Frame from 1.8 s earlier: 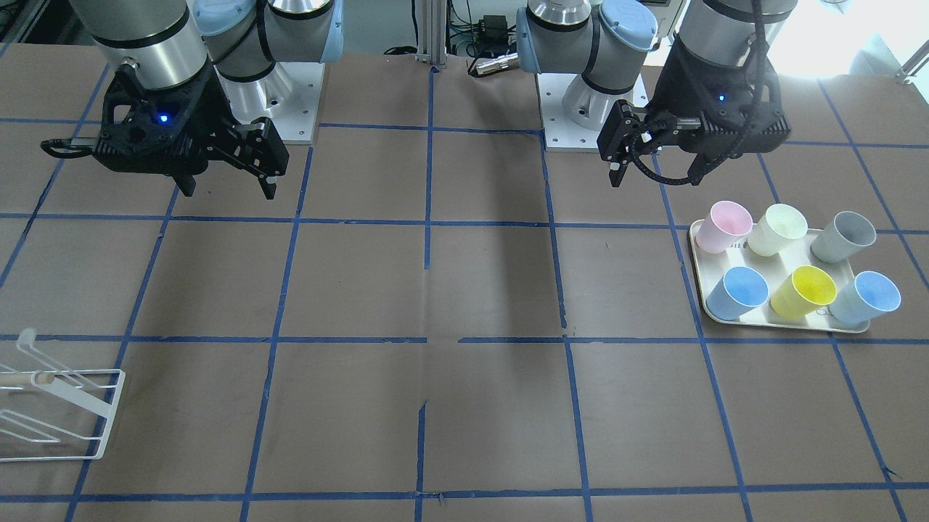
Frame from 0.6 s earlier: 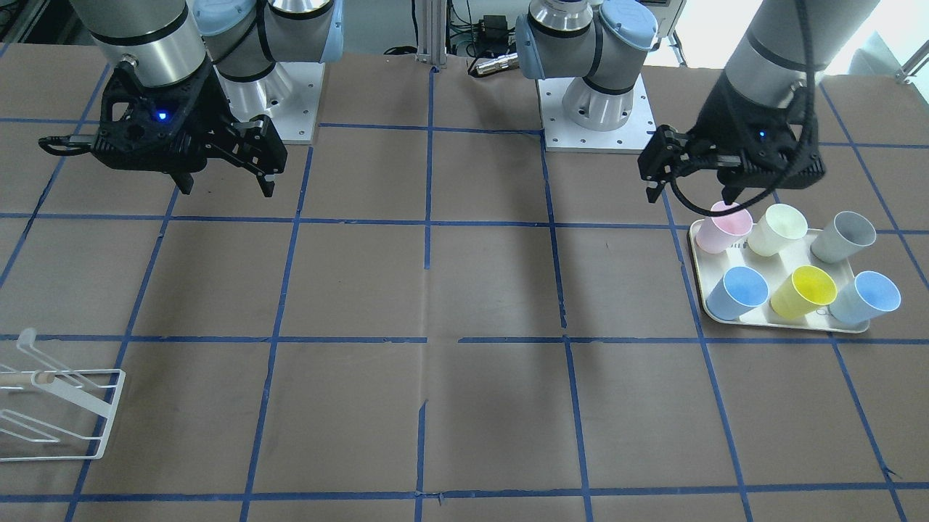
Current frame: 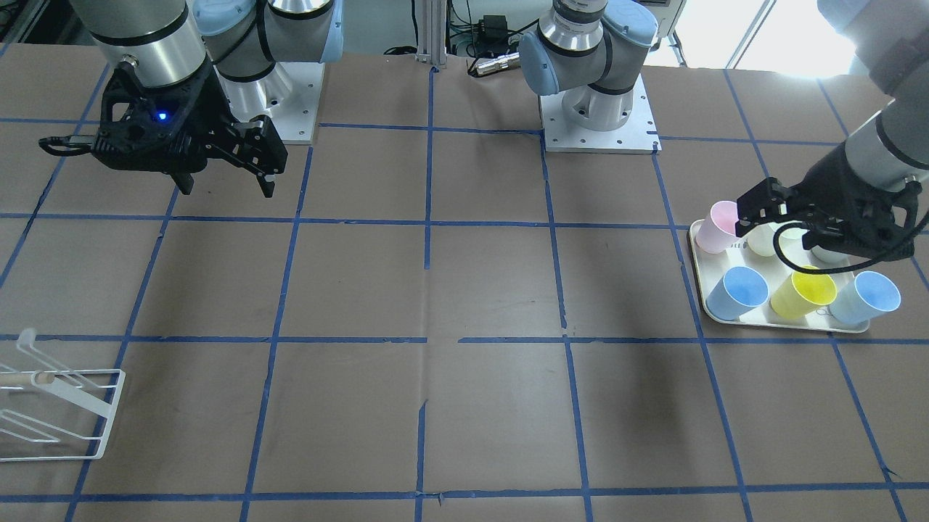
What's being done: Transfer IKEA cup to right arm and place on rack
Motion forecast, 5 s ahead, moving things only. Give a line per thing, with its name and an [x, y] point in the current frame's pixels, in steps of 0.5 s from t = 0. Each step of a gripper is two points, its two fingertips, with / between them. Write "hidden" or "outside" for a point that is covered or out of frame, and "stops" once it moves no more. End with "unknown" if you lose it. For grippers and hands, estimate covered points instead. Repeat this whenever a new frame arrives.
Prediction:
yellow plastic cup: [803, 293] [803, 293] [803, 293] [803, 293] [803, 293] [803, 293] [803, 293] [810, 289] [818, 285] [818, 280] [716, 258]
robot's left gripper: [801, 245]/[739, 234] [868, 276]/[811, 258] [886, 297]/[832, 277] [872, 300]/[822, 277] [861, 305]/[811, 283] [855, 307]/[807, 285] [847, 307]/[809, 289] [836, 305]/[814, 295] [837, 300]/[836, 300] [855, 289]/[854, 288] [793, 284]/[792, 283]
robot's right gripper: [265, 191]/[191, 188] [265, 191]/[190, 188] [265, 191]/[190, 189] [265, 191]/[190, 188] [265, 191]/[191, 188] [265, 191]/[191, 188] [265, 191]/[191, 188] [265, 191]/[190, 188] [265, 191]/[191, 188] [262, 190]/[188, 188] [244, 168]/[173, 164]

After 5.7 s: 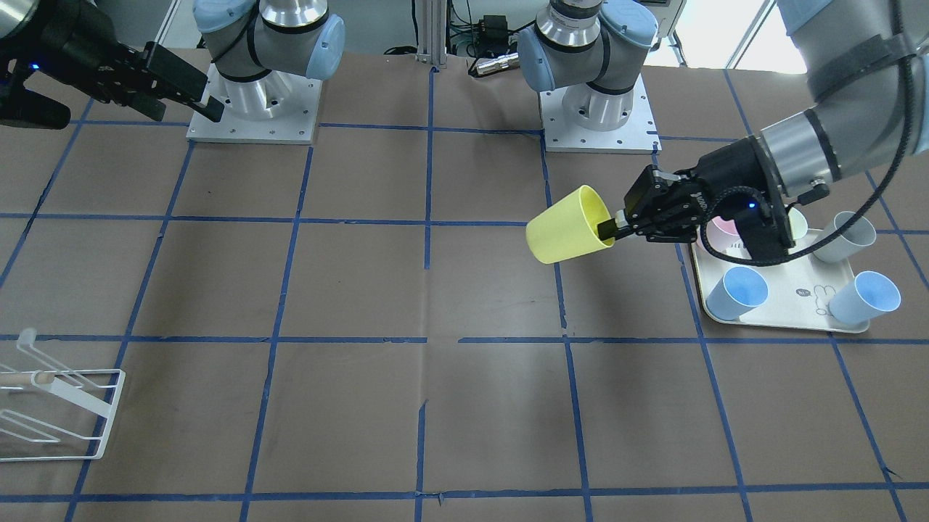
yellow plastic cup: [570, 226] [472, 169] [417, 128] [388, 98] [370, 84] [372, 85] [374, 85] [376, 88] [368, 99] [347, 119] [327, 139]
robot's left gripper: [599, 236]/[598, 235] [482, 189]/[482, 188] [421, 135]/[421, 134] [390, 108]/[390, 106] [387, 111]/[387, 110] [388, 112]/[389, 111] [389, 110]/[389, 109] [389, 112]/[389, 110] [387, 120]/[391, 105] [398, 130]/[408, 102] [467, 186]/[484, 148]
robot's right gripper: [218, 115]/[165, 114] [266, 99]/[235, 101] [285, 106]/[275, 75] [284, 137]/[289, 88] [310, 133]/[314, 82] [344, 117]/[340, 69] [357, 110]/[352, 63] [364, 106]/[360, 70] [363, 102]/[360, 70] [350, 108]/[349, 77] [315, 135]/[312, 110]

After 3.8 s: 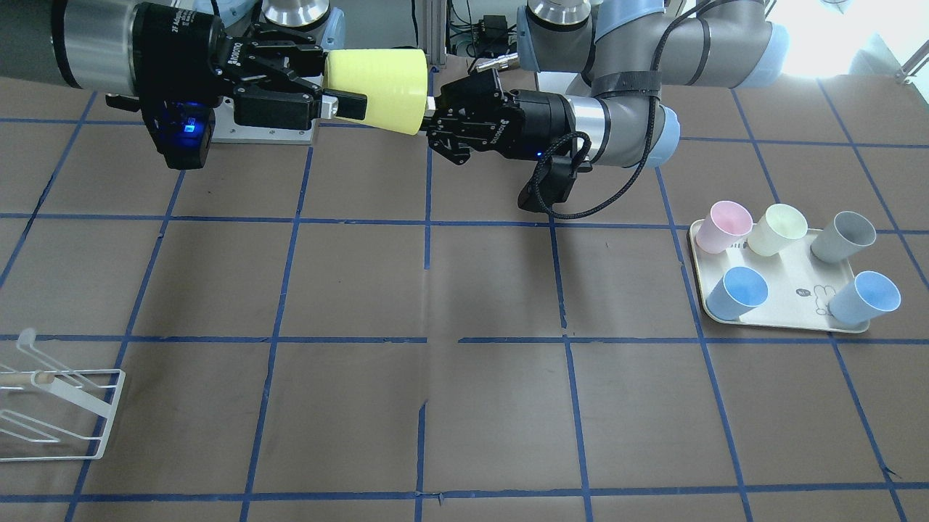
yellow plastic cup: [377, 90] [357, 110] [337, 130] [316, 149] [292, 193] [207, 235] [110, 275] [57, 303] [37, 323] [26, 340] [36, 348]
robot's left gripper: [388, 113]/[389, 112] [388, 123]/[393, 102] [436, 161]/[453, 120] [479, 202]/[489, 170] [496, 230]/[487, 206] [571, 250]/[533, 235] [641, 221]/[583, 211] [684, 176]/[616, 176] [687, 157]/[616, 159] [674, 155]/[604, 154] [677, 153]/[607, 152]
robot's right gripper: [364, 104]/[361, 70] [358, 103]/[356, 71] [333, 119]/[332, 91] [306, 155]/[297, 131] [292, 199]/[268, 178] [236, 253]/[201, 235] [135, 286]/[91, 274] [34, 306]/outside [21, 323]/outside [33, 332]/outside [39, 344]/outside

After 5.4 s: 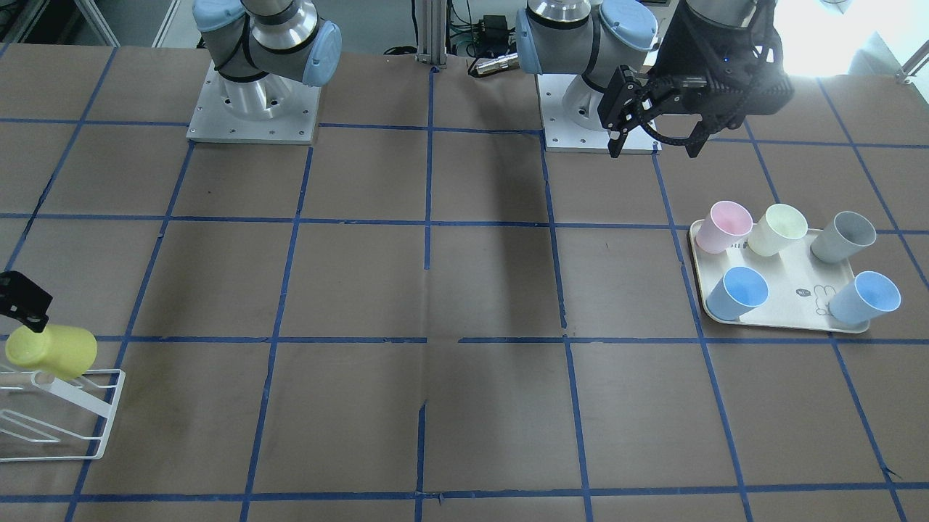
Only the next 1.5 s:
robot's right gripper: [36, 325]/outside [117, 247]/[34, 247] [226, 195]/[147, 196] [259, 187]/[182, 187]

